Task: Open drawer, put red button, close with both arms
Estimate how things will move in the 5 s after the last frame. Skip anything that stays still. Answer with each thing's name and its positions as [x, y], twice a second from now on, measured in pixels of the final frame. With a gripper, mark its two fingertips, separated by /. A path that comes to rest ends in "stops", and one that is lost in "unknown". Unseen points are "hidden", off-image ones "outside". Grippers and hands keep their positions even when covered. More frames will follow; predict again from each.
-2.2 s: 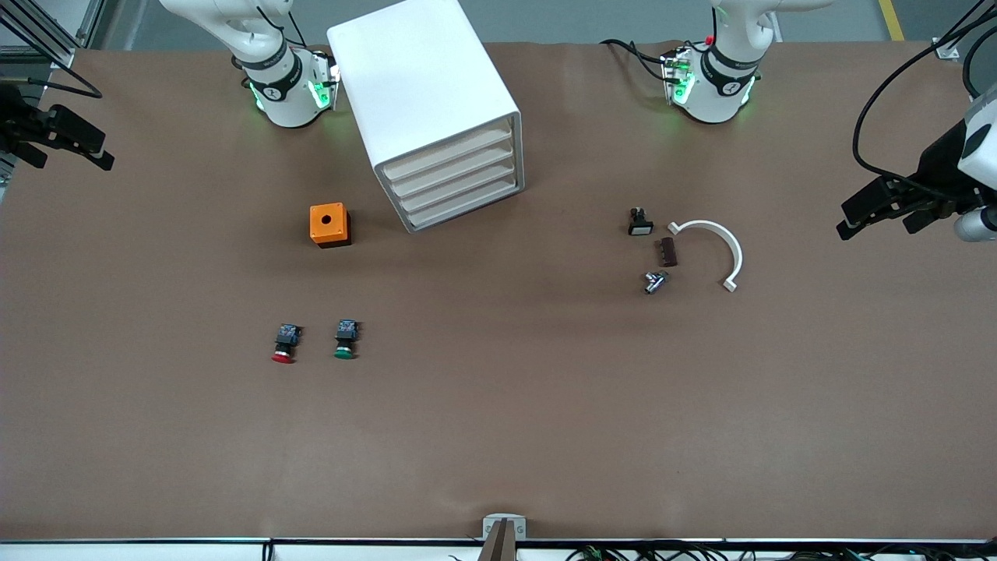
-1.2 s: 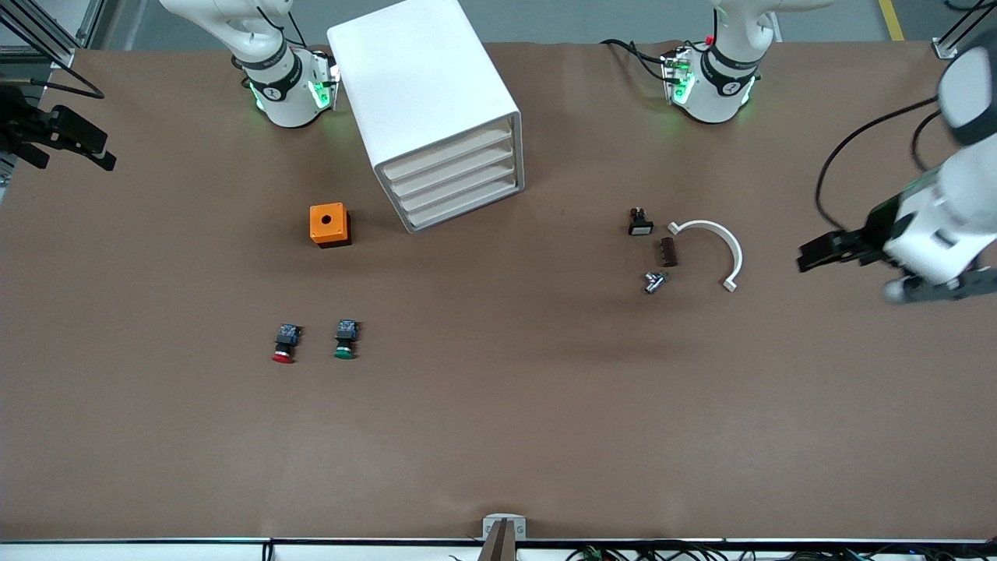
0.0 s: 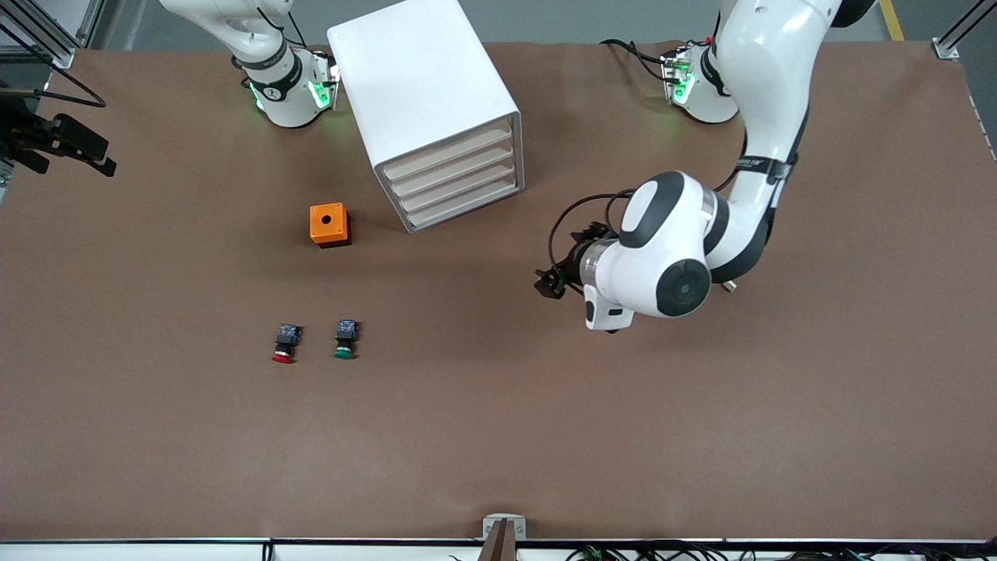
white drawer: [432, 122] [432, 122] [432, 122] [432, 122] [432, 122] [434, 128] [437, 133] [447, 156] [463, 188] [469, 201] [469, 201]
robot's left gripper: [540, 272]/[572, 238] [507, 255]/[520, 212] [501, 224]/[503, 190] [487, 193]/[487, 175] [476, 170]/[475, 154] [471, 152]/[469, 145] [470, 154]/[470, 151] [484, 182]/[483, 179] [510, 219]/[509, 216] [513, 232]/[515, 216] [517, 265]/[535, 229]
robot's right gripper: [49, 169]/[112, 171] [44, 174]/[107, 177] [40, 177]/[104, 180] [53, 194]/[115, 197] [63, 213]/[124, 215] [71, 224]/[130, 226] [70, 229]/[129, 232] [80, 239]/[138, 242] [88, 249]/[145, 251] [105, 269]/[159, 271] [146, 295]/[196, 299]

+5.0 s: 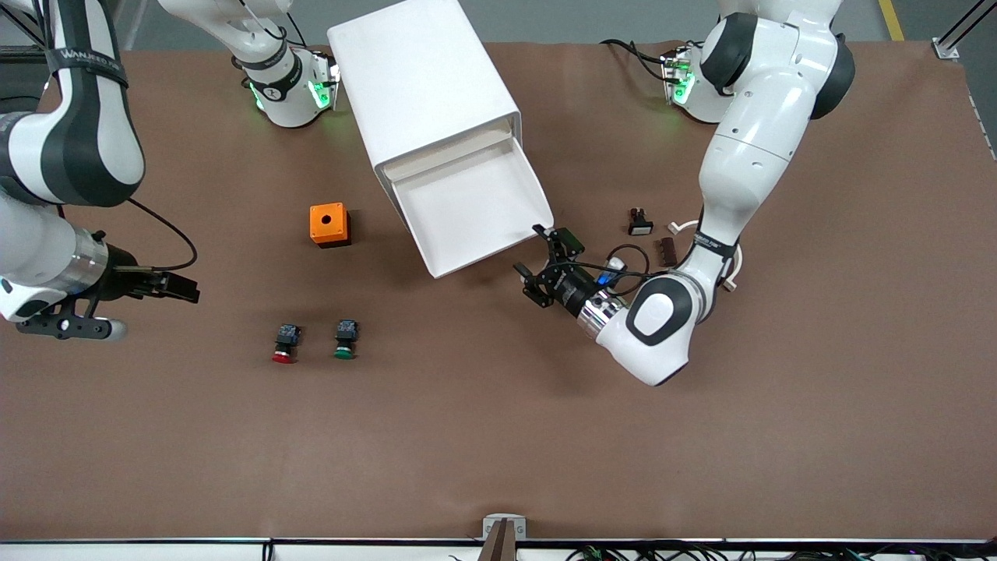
red push button: [287, 343] [287, 343] [287, 343] [287, 343] [287, 343] [287, 343] [287, 343] [287, 343] [287, 343] [282, 342] [264, 333]
robot's left gripper: [516, 263]/[534, 227] [528, 299]/[553, 260] [544, 329]/[576, 297] [568, 350]/[605, 321] [572, 356]/[610, 328] stops
robot's right gripper: [145, 294]/[195, 298] [183, 314]/[229, 319] [221, 323]/[264, 330] [236, 333]/[277, 341] [260, 335]/[298, 343] [269, 335]/[307, 342] [271, 332]/[309, 340] [273, 329]/[309, 336] [285, 330]/[303, 334] [285, 328]/[301, 332] [263, 315]/[282, 319]

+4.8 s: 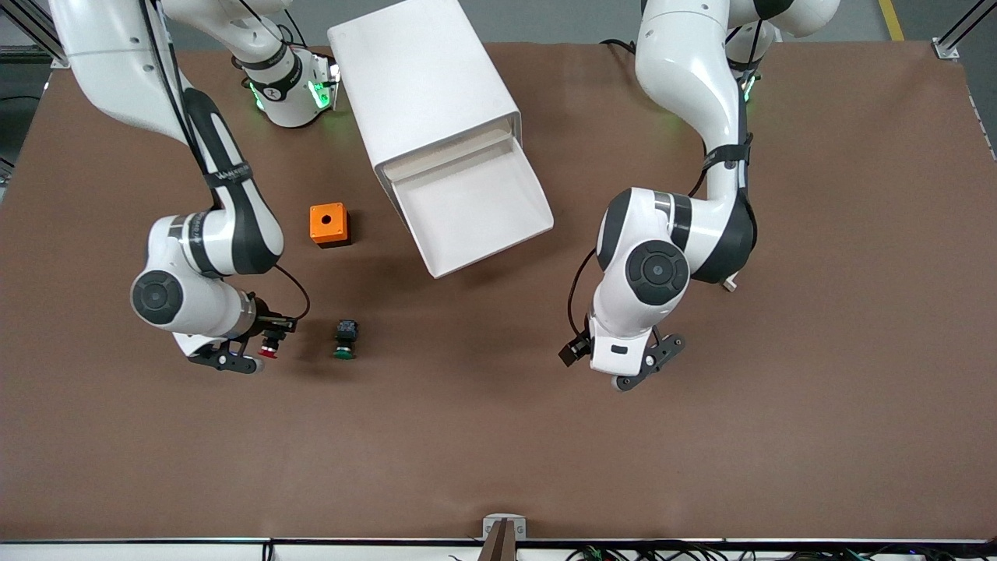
red push button: [273, 340] [246, 321] [280, 285] [349, 248] [384, 234] [407, 226] [429, 223] [449, 225] [461, 228] [468, 235] [471, 239]
robot's right gripper: [272, 322]/[290, 325] [250, 300]/[270, 306] [288, 261]/[308, 270] [357, 228]/[375, 240] [392, 216]/[408, 229] [419, 208]/[433, 222] [442, 207]/[455, 222] [461, 209]/[473, 224] [471, 214]/[482, 229] [478, 222]/[489, 237] [481, 225]/[492, 239]

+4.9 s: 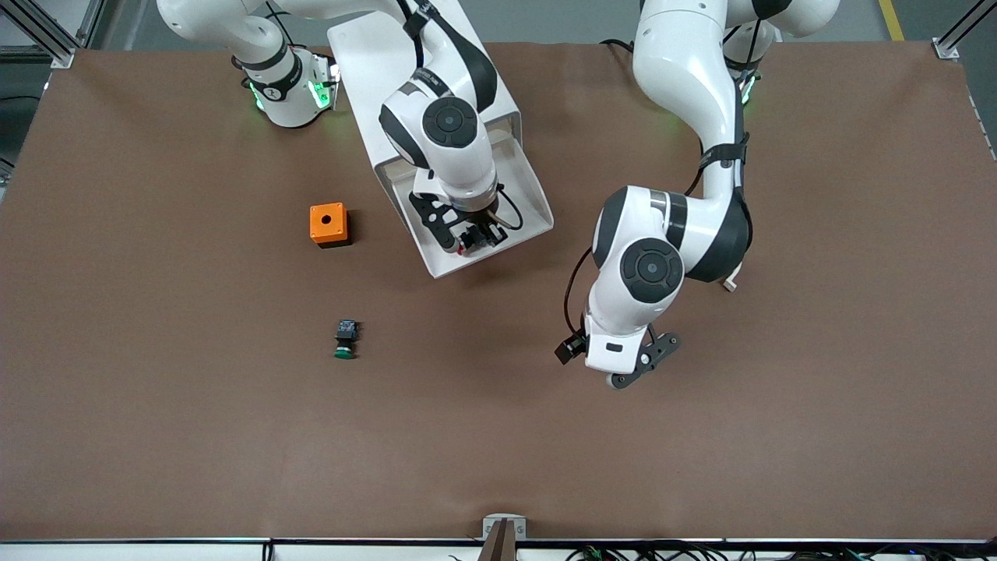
white drawer: [469, 201] [469, 201] [469, 201] [469, 201] [469, 201] [469, 201] [469, 201] [469, 201] [456, 176] [439, 139] [432, 123]
robot's left gripper: [569, 353]/[607, 326] [569, 353]/[607, 326] [566, 352]/[604, 325] [566, 352]/[604, 325] [555, 345]/[593, 320] [533, 331]/[572, 308] [495, 301]/[536, 284] [468, 274]/[509, 261] [449, 249]/[490, 238] [440, 215]/[480, 205] [432, 202]/[471, 189]
robot's right gripper: [481, 225]/[492, 239] [479, 221]/[495, 242] [477, 215]/[502, 249] [462, 223]/[489, 257] [419, 238]/[453, 268] [331, 250]/[374, 274] [247, 258]/[295, 275] [170, 254]/[221, 265] [105, 237]/[160, 242] [85, 229]/[142, 233] [85, 228]/[143, 232]

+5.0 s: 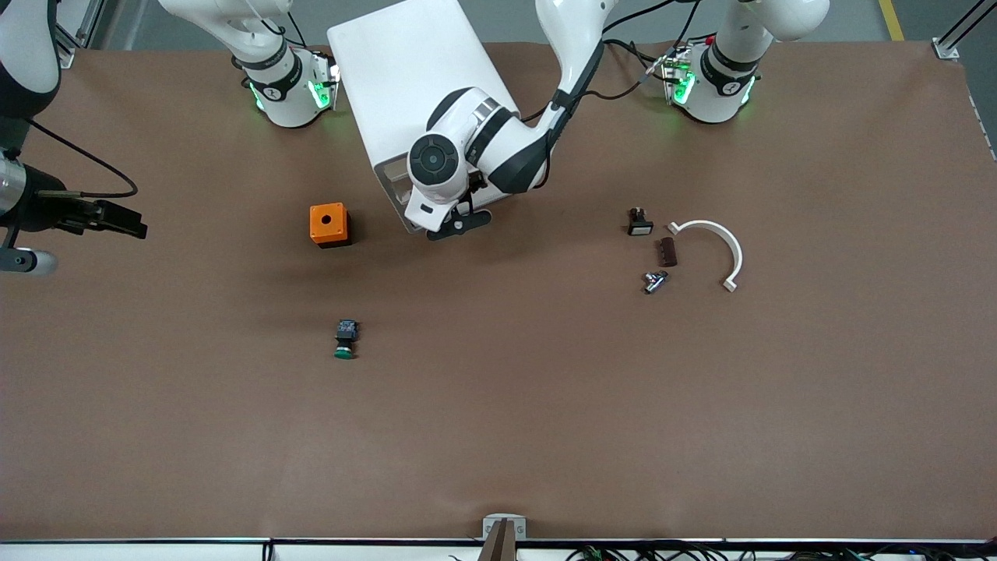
robot's left gripper: [431, 201]/[470, 188] [425, 194]/[463, 181] [427, 202]/[465, 187] [457, 245]/[500, 228] [543, 254]/[595, 238] [670, 230]/[729, 220] [771, 226]/[831, 220] [830, 216]/[887, 214] [812, 229]/[868, 229] [808, 208]/[864, 209] [825, 201]/[886, 202]
robot's right gripper: [85, 228]/[143, 232] [81, 233]/[140, 234] [70, 232]/[129, 234] [49, 235]/[111, 236] [39, 227]/[101, 228] [44, 215]/[106, 216] [43, 208]/[106, 209] [37, 194]/[101, 195] [33, 189]/[98, 189] [30, 185]/[95, 185] [25, 186]/[90, 186]

